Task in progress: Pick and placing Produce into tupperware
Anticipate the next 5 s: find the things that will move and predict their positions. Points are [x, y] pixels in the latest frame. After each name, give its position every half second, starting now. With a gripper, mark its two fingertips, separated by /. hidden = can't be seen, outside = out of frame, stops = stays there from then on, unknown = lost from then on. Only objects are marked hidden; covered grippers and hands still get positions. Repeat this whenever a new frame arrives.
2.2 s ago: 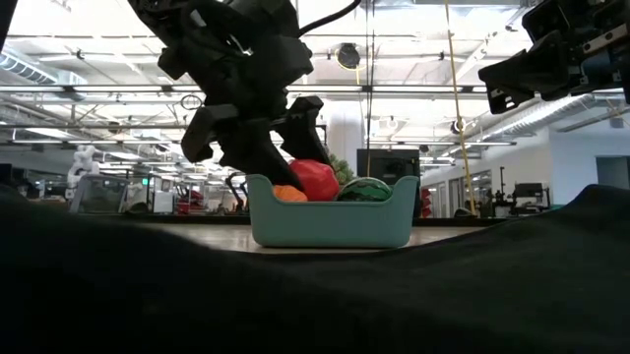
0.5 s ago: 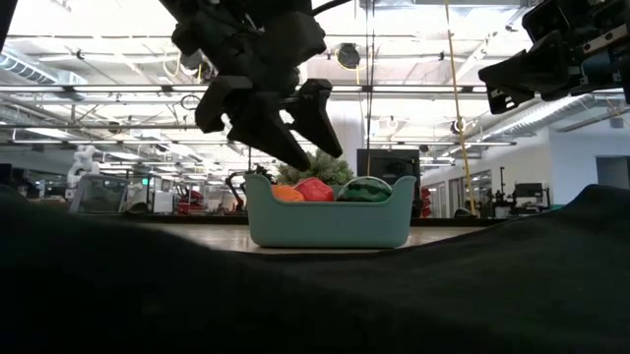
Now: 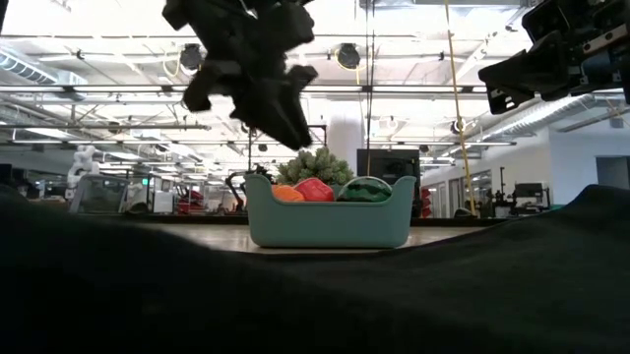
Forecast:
robot's left gripper: [313, 146]/[304, 150] [269, 55]/[269, 55] [244, 29]/[244, 29] outside [176, 10]/[176, 10] [167, 44]/[167, 44] [155, 52]/[155, 52] [144, 52]/[144, 52] [149, 64]/[149, 64] [149, 77]/[149, 77] [149, 76]/[149, 76]
robot's right gripper: [479, 72]/[479, 72] [478, 51]/[478, 51] [480, 42]/[480, 42] [487, 36]/[487, 36] [488, 39]/[488, 39] [496, 26]/[496, 26] [506, 27]/[506, 27] [510, 31]/[510, 31] stops

